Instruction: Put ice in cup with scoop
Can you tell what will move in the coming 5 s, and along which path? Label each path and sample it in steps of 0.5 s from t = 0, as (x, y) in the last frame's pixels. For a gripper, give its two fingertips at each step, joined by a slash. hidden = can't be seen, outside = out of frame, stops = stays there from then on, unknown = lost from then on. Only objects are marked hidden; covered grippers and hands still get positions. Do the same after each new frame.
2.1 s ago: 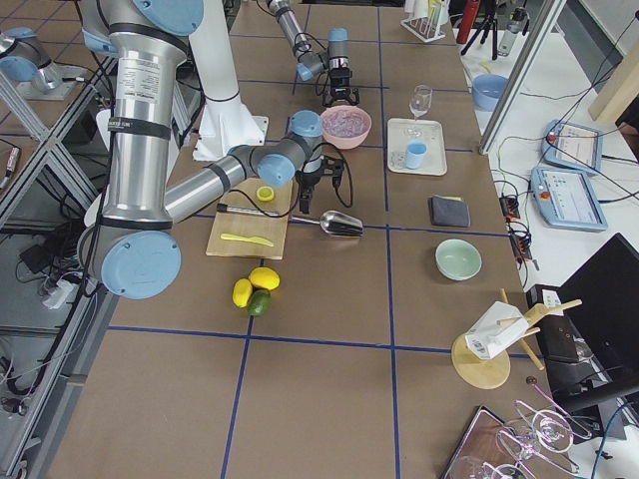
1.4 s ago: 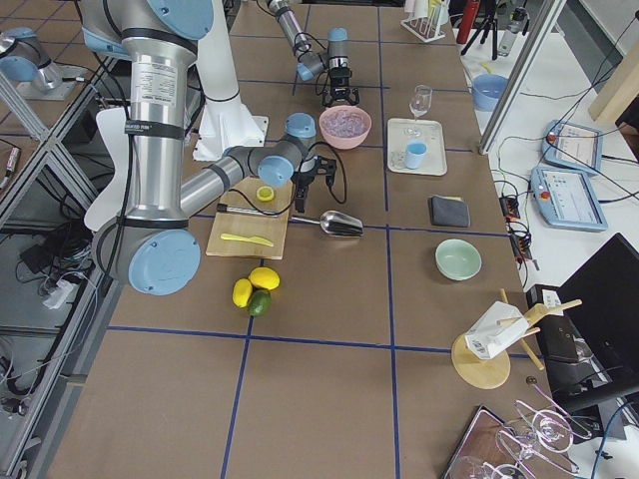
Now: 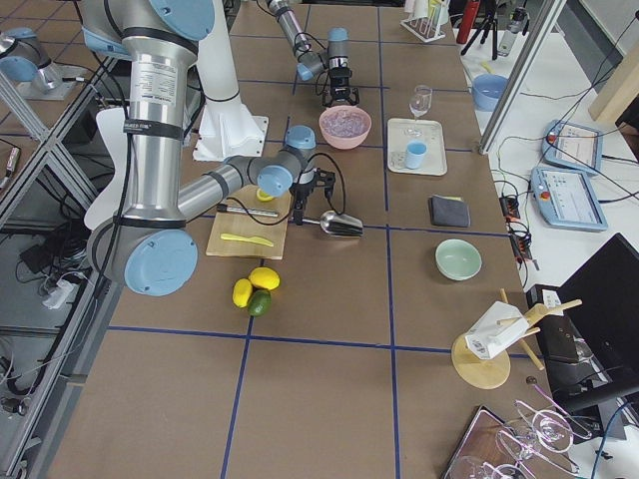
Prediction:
metal scoop: (335, 224) (335, 224) (336, 223) (336, 222) (337, 217) (338, 210) (339, 184) (341, 152) (341, 128) (337, 125) (334, 123)
robot's right gripper: (303, 204)/(300, 224) (301, 212)/(298, 229) (301, 212)/(298, 227) (299, 218)/(298, 223) (299, 211)/(298, 216) (306, 205)/(308, 209) (319, 191)/(323, 194) (321, 155)/(326, 157) (317, 134)/(322, 135) (314, 121)/(320, 123) (315, 119)/(320, 121)

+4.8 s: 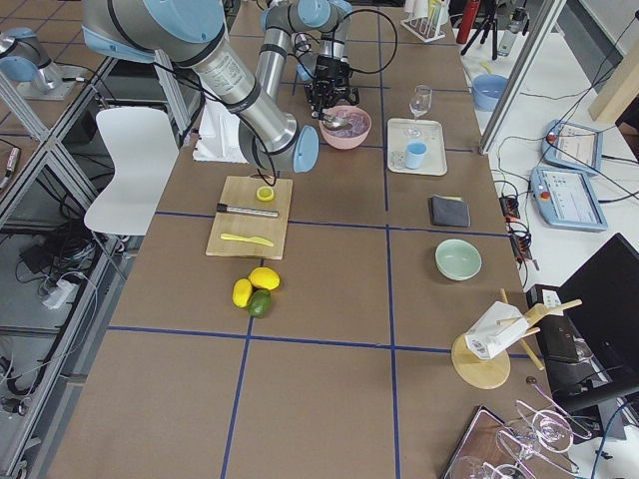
metal scoop: (334, 123) (334, 123) (333, 124) (335, 125) (341, 126) (344, 126) (346, 125) (347, 120) (353, 115) (370, 114) (383, 119)
robot's right gripper: (314, 119)/(319, 121) (315, 118)/(320, 120) (313, 120)/(318, 121) (317, 125)/(322, 126) (320, 133)/(325, 134) (322, 140)/(326, 141) (320, 145)/(325, 146) (320, 143)/(325, 144) (328, 136)/(332, 138) (340, 130)/(344, 133) (352, 134)/(355, 137)

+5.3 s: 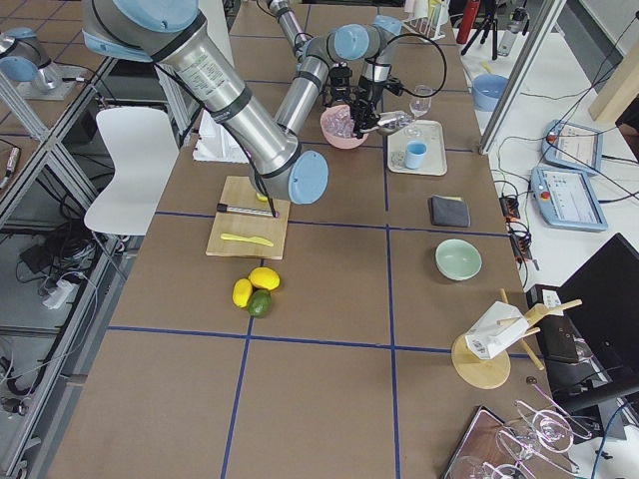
metal scoop: (389, 123) (395, 129) (400, 135) (401, 136) (400, 136) (399, 136) (399, 136) (400, 134) (401, 132) (411, 141) (395, 164)
robot's right gripper: (359, 138)/(363, 141) (373, 142)/(377, 144) (375, 142)/(379, 144) (373, 139)/(378, 141) (374, 139)/(379, 140) (375, 138)/(380, 140) (376, 138)/(381, 140) (377, 133)/(383, 134) (379, 131)/(385, 133) (380, 141)/(385, 143) (361, 167)/(363, 170)

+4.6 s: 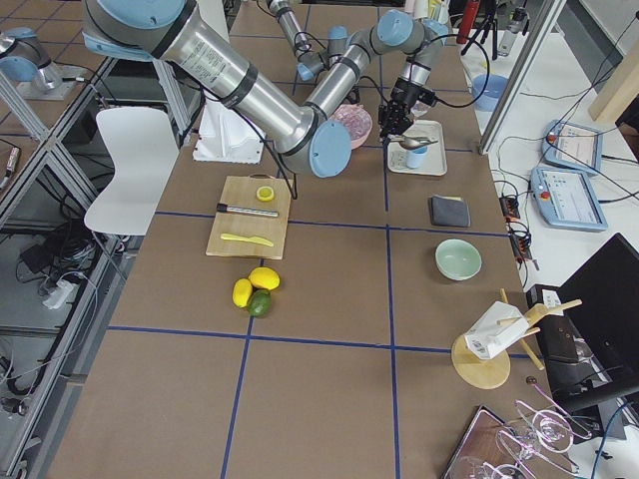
metal scoop: (412, 142) (393, 167) (373, 188) (355, 202) (336, 216) (328, 222) stops
robot's right gripper: (379, 143)/(383, 145) (357, 171)/(359, 175) (327, 190)/(327, 194) (308, 207)/(307, 211) (293, 214)/(292, 218) (288, 219)/(286, 224) (287, 219)/(287, 223) (290, 213)/(288, 226) (310, 206)/(306, 226) (345, 215)/(346, 237) (359, 255)/(367, 282)

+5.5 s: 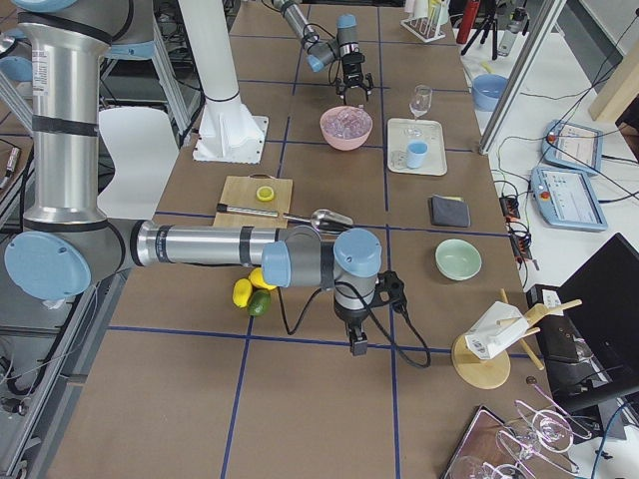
robot's left gripper: (367, 101)/(346, 105) (388, 78)/(369, 83) (407, 49)/(389, 56) (409, 11)/(396, 20) outside outside outside outside outside stops
robot's right gripper: (345, 312)/(355, 346) (328, 333)/(334, 370) (339, 316)/(342, 352) (340, 311)/(343, 347) stops

